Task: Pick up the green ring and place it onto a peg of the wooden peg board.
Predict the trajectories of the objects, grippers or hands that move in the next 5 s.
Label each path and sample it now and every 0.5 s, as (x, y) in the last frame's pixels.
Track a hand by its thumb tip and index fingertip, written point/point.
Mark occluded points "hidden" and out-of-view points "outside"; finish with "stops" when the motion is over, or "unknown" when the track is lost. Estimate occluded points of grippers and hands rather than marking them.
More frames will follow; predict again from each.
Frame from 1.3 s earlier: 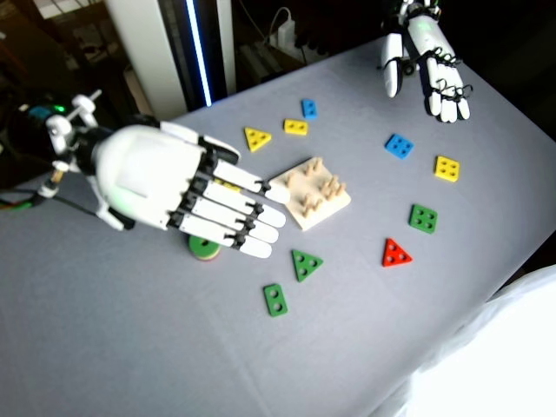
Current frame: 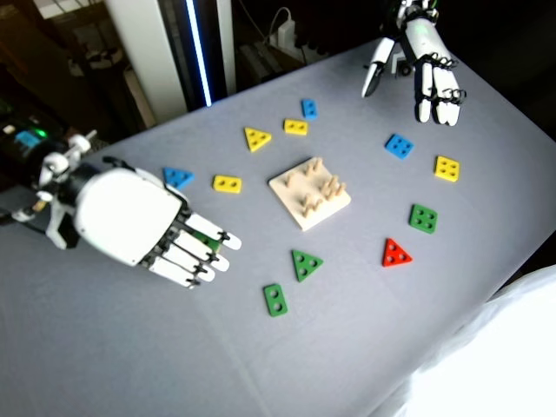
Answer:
green-topped ring stack: (204, 246) (204, 246) hidden (222, 221) hidden hidden hidden hidden hidden hidden hidden
left robot hand: (188, 208)/(240, 245) (191, 222)/(243, 252) (196, 229)/(236, 257) (201, 224)/(235, 249) (214, 211)/(257, 231) (220, 206)/(263, 222) (219, 209)/(253, 222) (217, 211)/(245, 222) (245, 189)/(271, 196) (280, 161)/(306, 164) (293, 152)/(321, 154)
right robot hand: (364, 96)/(423, 121) (367, 99)/(420, 123) (366, 100)/(416, 123) (366, 100)/(416, 123) (367, 99)/(415, 123) (367, 99)/(414, 123) stops

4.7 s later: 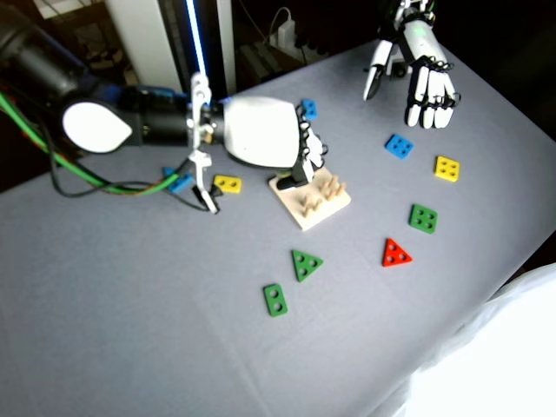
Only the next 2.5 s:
left robot hand: (294, 149)/(320, 151) (293, 154)/(321, 155) (293, 159)/(323, 159) (293, 163)/(324, 163) (297, 133)/(338, 134) (300, 109)/(349, 110)
right robot hand: (365, 99)/(411, 125) (365, 99)/(411, 125) (365, 99)/(410, 125) (365, 99)/(410, 125) (374, 94)/(425, 114) (381, 89)/(436, 105)

